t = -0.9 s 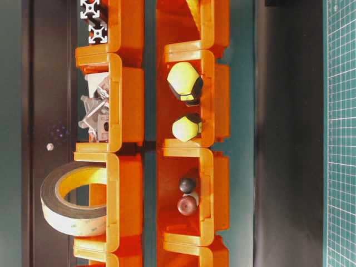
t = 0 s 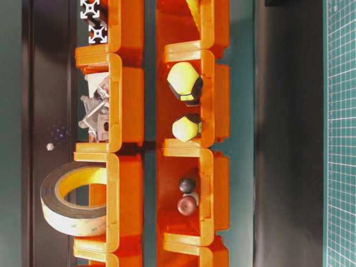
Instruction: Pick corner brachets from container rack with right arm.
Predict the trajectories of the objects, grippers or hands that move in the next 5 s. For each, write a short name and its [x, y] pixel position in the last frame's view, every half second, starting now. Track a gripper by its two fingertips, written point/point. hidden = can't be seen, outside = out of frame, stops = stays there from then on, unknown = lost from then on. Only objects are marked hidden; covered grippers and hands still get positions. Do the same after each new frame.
silver corner bracket: [92, 115] [92, 115] [92, 115] [92, 115] [95, 115] [92, 115] [73, 113] [36, 100] [12, 67] [40, 23] [208, 44]
silver corner bracket: [95, 102] [95, 102] [95, 102] [95, 102] [96, 101] [96, 99] [82, 90] [180, 71] [339, 58] [345, 69] [347, 72]
black robot gripper: outside [18, 75]/[18, 72] [53, 93]/[53, 89] [74, 105]/[77, 100] [87, 112]/[89, 105] [90, 112]/[92, 106] [70, 109]/[72, 104] [56, 108]/[57, 102] outside [36, 7]/[37, 0] [194, 46]/[198, 34]

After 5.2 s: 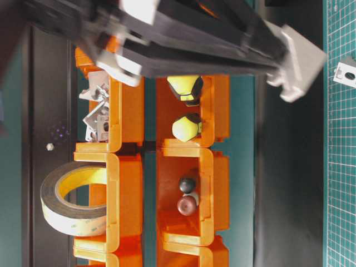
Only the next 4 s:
silver corner bracket: [296, 62] [338, 78] [345, 89] hidden hidden hidden hidden hidden hidden
black robot gripper: [281, 68]/[286, 53] [329, 84]/[334, 66] [335, 95]/[342, 79] [306, 110]/[353, 81] [227, 43]/[256, 9] outside outside outside outside

